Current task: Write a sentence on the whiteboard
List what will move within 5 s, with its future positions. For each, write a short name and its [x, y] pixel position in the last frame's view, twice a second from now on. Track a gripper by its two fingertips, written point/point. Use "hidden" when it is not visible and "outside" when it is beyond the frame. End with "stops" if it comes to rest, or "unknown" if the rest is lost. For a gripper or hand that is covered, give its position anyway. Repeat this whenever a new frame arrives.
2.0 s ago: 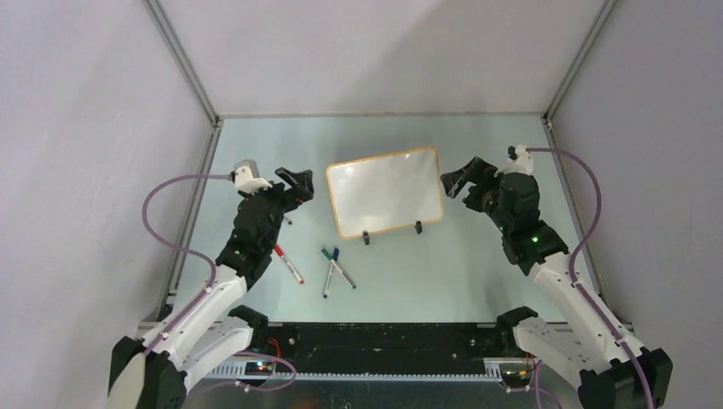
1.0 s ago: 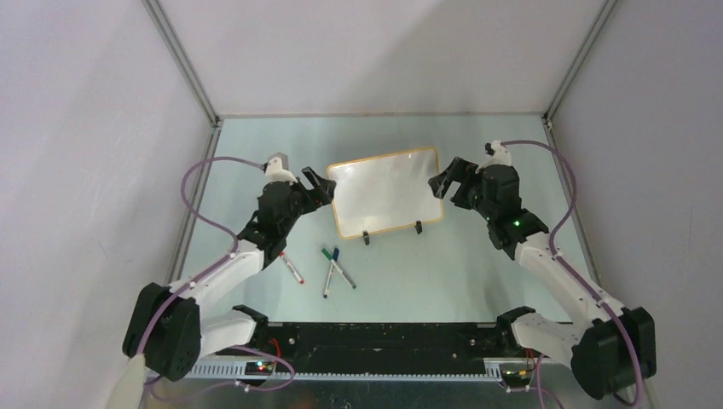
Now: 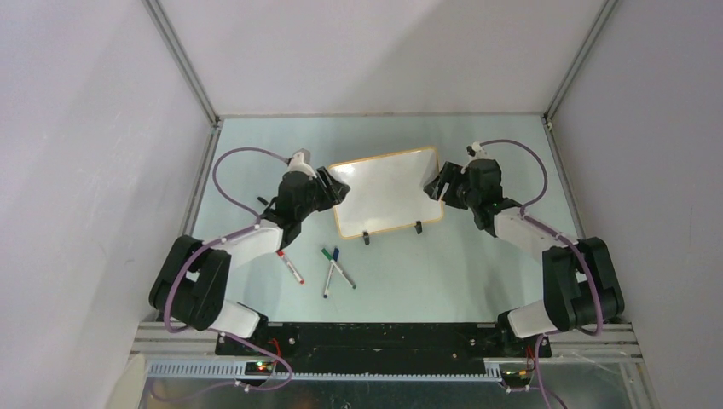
yellow-framed whiteboard: [385, 193] [390, 191] [398, 186] stops
red marker with white barrel: [289, 264] [289, 264] [289, 264] [289, 264] [289, 264] [289, 264] [289, 264] [290, 263] [297, 234] [318, 208] [330, 196]
red marker cap: [278, 250] [278, 250] [278, 250] [278, 250] [278, 250] [278, 250] [278, 250] hidden hidden [308, 186] [314, 183]
robot's left gripper: [336, 192]/[348, 187] [341, 189]/[352, 186] [351, 180]/[361, 177] [336, 179]/[358, 175] [278, 187]/[302, 168] [259, 230]/[276, 206] [266, 256]/[276, 237] [278, 253]/[282, 245] [277, 226]/[277, 226] [301, 202]/[301, 202] [315, 182]/[315, 182]
robot's right gripper: [426, 188]/[444, 194] [428, 187]/[447, 194] [435, 184]/[453, 191] [439, 185]/[462, 194] [442, 174]/[468, 180] [430, 181]/[457, 184] [429, 182]/[455, 184] [429, 181]/[456, 184] [392, 193]/[417, 186] [333, 226]/[353, 206] [331, 209]/[341, 202]

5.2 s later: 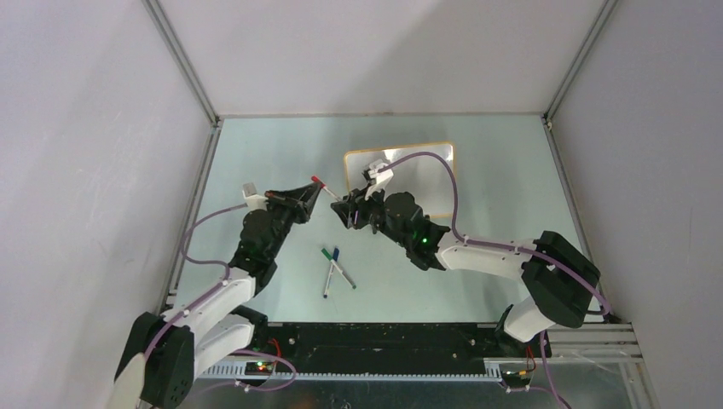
red marker with white barrel: [332, 194] [336, 195] [331, 198] [334, 199] [340, 199] [360, 187] [385, 173] [408, 175] [418, 190] [427, 191] [416, 201]
red marker cap: [317, 181] [322, 182] [316, 186] [303, 209] [286, 237] [283, 246] [284, 247] [284, 247] hidden hidden hidden
robot's left gripper: [319, 183]/[319, 183] [324, 185]/[324, 185] [319, 185]/[319, 185] [276, 196]/[276, 196] [273, 234]/[273, 234] [278, 249]/[288, 221] [300, 206]/[316, 188] [332, 184]/[356, 197] [355, 191]/[381, 216] [344, 186]/[374, 210] [340, 186]/[370, 211]
robot's right gripper: [332, 204]/[342, 198] [333, 201]/[342, 197] [337, 199]/[338, 199] [337, 206]/[338, 205] [344, 203]/[345, 202] [354, 198]/[355, 197] [391, 178]/[392, 178] [413, 178]/[414, 178] [420, 194]/[421, 194] stops

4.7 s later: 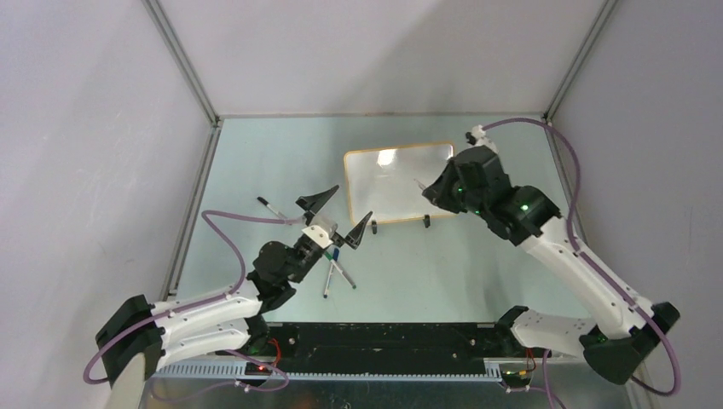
red marker with white barrel: [429, 192] [404, 209] [396, 216] [398, 220] [396, 221] [395, 221] [396, 221] [401, 218] [430, 202] [437, 179] [437, 154]
robot's left gripper: [340, 186]/[370, 210] [350, 191]/[377, 217] [376, 196]/[394, 222] [389, 213]/[395, 225] [396, 223]/[396, 223] [396, 223]/[396, 223] [395, 224]/[395, 224] [379, 198]/[396, 223] [320, 172]/[347, 176] [244, 137]/[268, 121] [276, 168]/[300, 155]
robot's right gripper: [427, 192]/[429, 193] [404, 209]/[406, 209] [396, 217]/[397, 217] [398, 221]/[400, 221] [399, 223]/[403, 222] [390, 221]/[403, 217] [393, 223]/[396, 222] [402, 214]/[404, 213] [442, 191]/[444, 191] [434, 174]/[436, 174] [435, 144]/[438, 144]

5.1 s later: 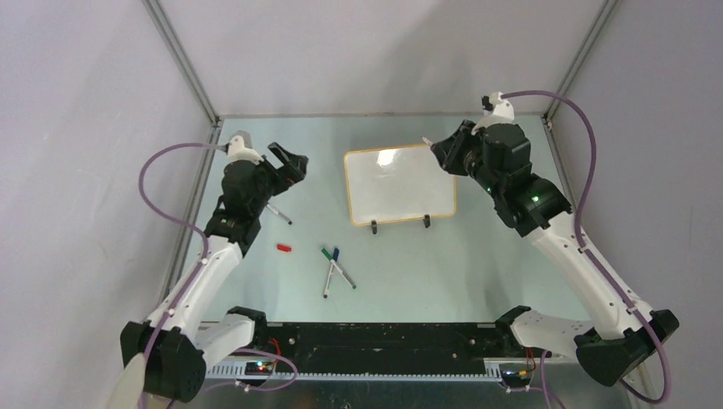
red marker with white barrel: [437, 151] hidden hidden [427, 181] [424, 172] [421, 172] [433, 170] [455, 167] hidden hidden hidden
robot's left gripper: [280, 171]/[304, 158] [304, 192]/[324, 180] [312, 182]/[330, 172] [321, 183]/[339, 175] [320, 179]/[339, 174] [331, 180]/[347, 176] [340, 175]/[352, 172] [342, 175]/[352, 172] [344, 175]/[352, 172] [349, 176]/[352, 175] [351, 187]/[354, 186]
robot's right gripper: [435, 146]/[437, 146] [417, 162]/[419, 163] [422, 160]/[424, 160] [423, 173]/[425, 174] [420, 168]/[422, 168] [419, 168]/[421, 169] [420, 168]/[422, 168] [474, 160]/[476, 160] [470, 177]/[472, 178] [463, 182]/[464, 183] [462, 188]/[463, 189]

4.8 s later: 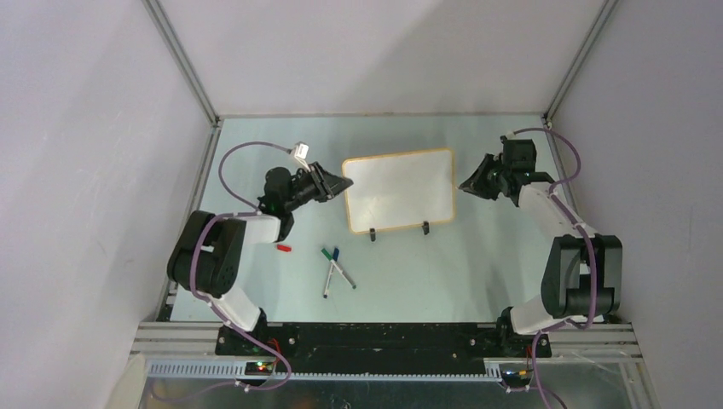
red marker with white barrel: hidden hidden [474, 186] [453, 183] [450, 181] [436, 181] [416, 185] [389, 194] [373, 194] stops
robot's left gripper: [349, 182]/[352, 181] [349, 193]/[358, 193] [326, 180]/[345, 181] [333, 179]/[341, 179] [302, 175]/[323, 170] [305, 183]/[324, 176] [334, 180]/[342, 177] [339, 174]/[344, 173] [340, 179]/[345, 176] stops
robot's right gripper: [461, 187]/[463, 188] [467, 195]/[468, 195] [480, 188]/[482, 189] [449, 177]/[451, 178] [445, 175]/[447, 176] [443, 175]/[445, 175] [408, 184]/[410, 184] [385, 187]/[387, 186] [369, 190]/[371, 190] stops

